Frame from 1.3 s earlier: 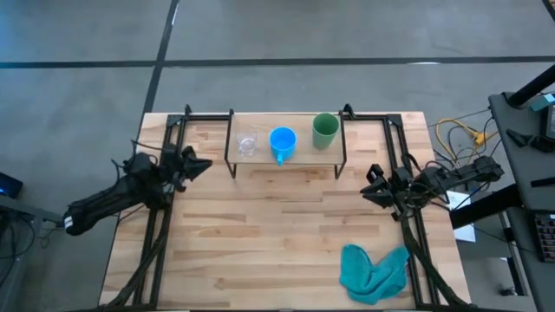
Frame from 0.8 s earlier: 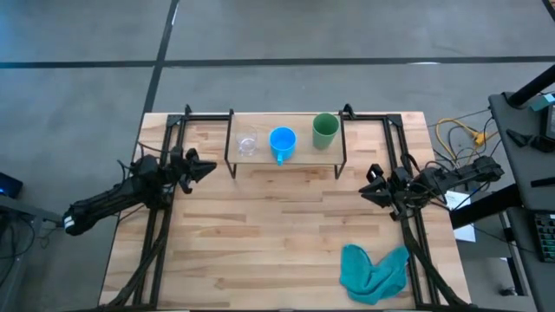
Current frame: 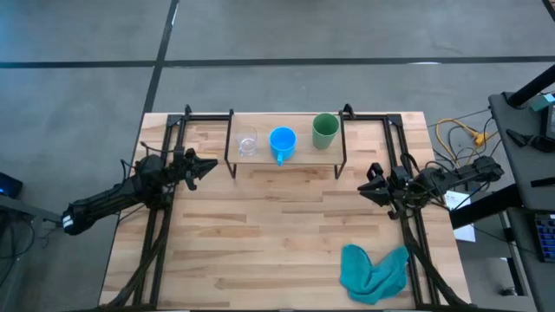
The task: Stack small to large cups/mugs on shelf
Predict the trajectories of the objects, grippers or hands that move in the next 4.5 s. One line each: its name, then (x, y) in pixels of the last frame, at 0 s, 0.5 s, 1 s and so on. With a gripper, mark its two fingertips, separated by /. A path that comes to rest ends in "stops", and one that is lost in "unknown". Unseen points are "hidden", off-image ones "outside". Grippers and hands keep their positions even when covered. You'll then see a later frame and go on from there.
robot's right gripper: (359, 192)/(358, 189) (355, 196)/(354, 192) (351, 200)/(350, 197) stops

